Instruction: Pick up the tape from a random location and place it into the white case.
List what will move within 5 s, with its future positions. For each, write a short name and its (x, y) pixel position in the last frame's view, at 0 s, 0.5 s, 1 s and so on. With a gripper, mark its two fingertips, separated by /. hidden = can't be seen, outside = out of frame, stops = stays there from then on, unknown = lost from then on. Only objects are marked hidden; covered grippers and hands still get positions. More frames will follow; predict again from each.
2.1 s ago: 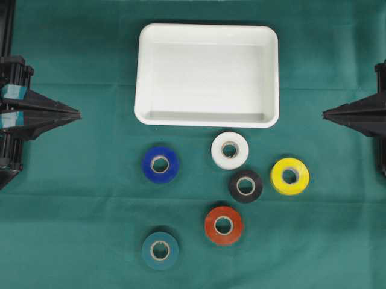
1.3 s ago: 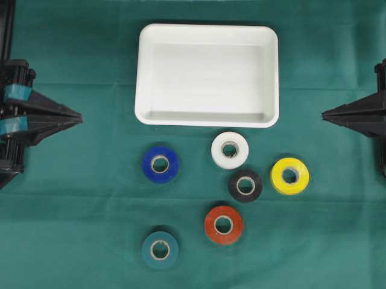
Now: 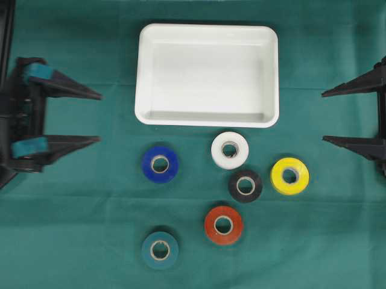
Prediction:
robot's left gripper: (102, 92)/(97, 147) (173, 89)/(172, 144) (235, 90)/(235, 145) (253, 93)/(254, 146) (252, 105)/(252, 155) (245, 119)/(243, 167) (246, 123)/(243, 170) (247, 122)/(244, 170) (243, 126)/(240, 172) (238, 136)/(235, 178) (233, 143)/(230, 183)

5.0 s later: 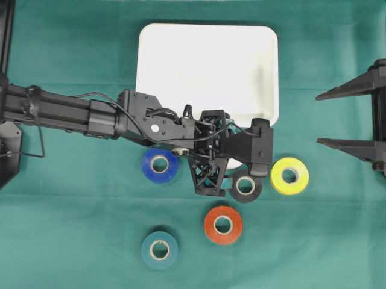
white tape roll: (230, 151) (230, 151) (230, 151) (230, 151) (230, 150) (230, 148) (226, 140) (222, 134) (220, 129) (218, 124) (217, 123)
robot's left gripper: (233, 143)/(230, 183) (232, 145)/(229, 183) (226, 145)/(223, 180) (224, 158)/(223, 167) (226, 159)/(224, 169) (230, 155)/(229, 165) (229, 145)/(228, 156) (230, 133)/(229, 146) stops

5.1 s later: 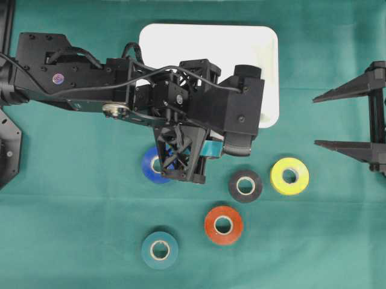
white tape roll: (217, 123) (216, 117) (213, 66) (212, 36) (214, 36) (214, 36) (214, 45) (212, 53) (210, 60) (208, 66) (207, 71)
robot's left gripper: (230, 130)/(228, 144) (229, 130)/(228, 144) (225, 77)/(225, 89) (218, 43)/(219, 55) (217, 43)/(219, 55) (217, 43)/(219, 55) (217, 49)/(218, 61) (217, 61)/(219, 71) (213, 68)/(215, 77) (213, 75)/(215, 84) (211, 69)/(215, 91)

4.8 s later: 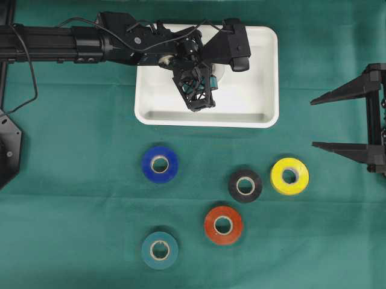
robot's left gripper: (212, 75)/(214, 84) (209, 61)/(216, 97) (206, 53)/(213, 91) (202, 35)/(210, 78) (204, 30)/(211, 76) (216, 81)/(215, 130) (187, 71)/(186, 124) (120, 64)/(119, 121) (97, 75)/(97, 129) (93, 86)/(93, 136) (89, 86)/(89, 136)

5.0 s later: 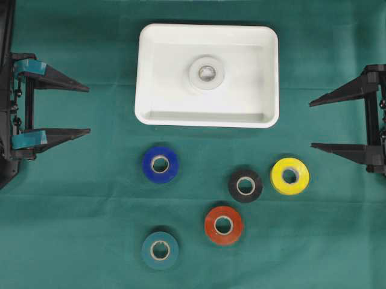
robot's right gripper: (315, 150)/(311, 99) (321, 178)/(310, 128) (323, 190)/(310, 140) (278, 201)/(265, 150) (208, 231)/(195, 179) (152, 260)/(138, 207) (133, 266)/(120, 212) (139, 252)/(132, 203) (148, 248)/(143, 200) stops

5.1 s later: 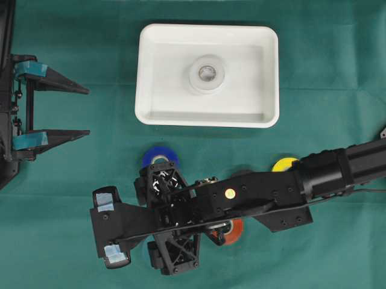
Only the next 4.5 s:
teal tape roll: (160, 250) (160, 250) (160, 250) (160, 250) (160, 250) (160, 249) (160, 244) (160, 240) (160, 239) (163, 238)
robot's right gripper: (149, 249)/(143, 201) (149, 249)/(143, 201) (150, 249)/(145, 202) (151, 250)/(146, 206) (156, 250)/(153, 210) (156, 251)/(154, 212) (155, 244)/(153, 220) (155, 239)/(154, 225) (152, 235)/(151, 219) (157, 229)/(156, 213)

